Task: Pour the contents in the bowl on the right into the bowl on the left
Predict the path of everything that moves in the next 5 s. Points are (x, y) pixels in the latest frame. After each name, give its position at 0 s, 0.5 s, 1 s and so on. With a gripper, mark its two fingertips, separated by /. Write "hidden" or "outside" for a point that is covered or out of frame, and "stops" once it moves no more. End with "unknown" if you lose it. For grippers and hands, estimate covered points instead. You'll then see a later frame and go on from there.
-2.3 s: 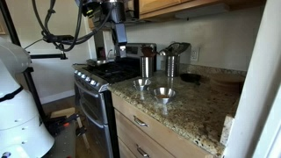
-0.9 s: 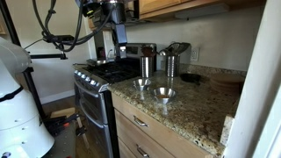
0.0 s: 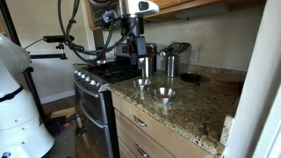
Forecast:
gripper: (141, 68)/(134, 64) (153, 71)/(144, 68) (170, 69)/(158, 67) (170, 77)/(158, 73) (165, 85)/(154, 79) (159, 91)/(150, 85) (162, 99)/(152, 91) (172, 101)/(161, 93) (177, 99)/(166, 91) (175, 102)/(164, 94) (175, 103)/(164, 96)

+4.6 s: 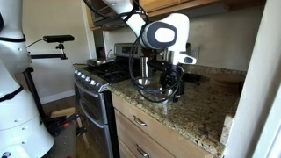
steel bowl with food: (164, 95) (164, 95) (163, 96) (163, 95) (163, 94) (163, 93) (161, 92) (159, 91) (157, 91) (155, 91) (154, 92)
gripper: (175, 102)/(164, 94) (174, 104)/(163, 96) (171, 104)/(165, 100) (169, 102)/(167, 101) (171, 99)/(170, 98) (174, 95)/(172, 94) (173, 92)/(172, 91) (169, 93)/(167, 92) (164, 94)/(163, 93) (162, 97)/(161, 96) (162, 97)/(161, 96)

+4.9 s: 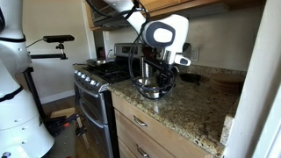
gripper: (162, 97)/(161, 96) (162, 96)/(161, 95) (162, 93)/(161, 92) (162, 95)/(161, 94) (162, 100)/(157, 96) (165, 101)/(155, 93) (165, 101)/(155, 93) (163, 102)/(155, 95) (160, 101)/(157, 99) (160, 98)/(159, 98) (161, 98)/(160, 98)

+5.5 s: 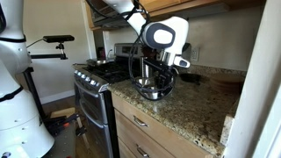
steel bowl with food: (151, 92) (150, 88) (149, 84) (147, 81) (144, 79) (143, 78) (142, 77) (142, 77) (144, 76) (146, 75) (146, 75)
gripper: (160, 98)/(159, 97) (160, 96)/(159, 95) (162, 87)/(161, 86) (158, 82)/(157, 81) (155, 79)/(154, 78) (155, 76)/(154, 76) (152, 75)/(151, 75) (153, 75)/(152, 75) (157, 73)/(156, 73) stops

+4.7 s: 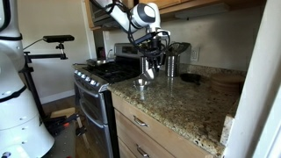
gripper: (158, 73)/(157, 73) (156, 72)/(155, 72) (155, 70)/(154, 71) (155, 71)/(155, 71) (154, 71)/(154, 71) (156, 69)/(155, 70) (156, 68)/(156, 69) (154, 68)/(154, 69) (154, 68)/(153, 68) (155, 66)/(154, 67) (155, 65)/(154, 66)

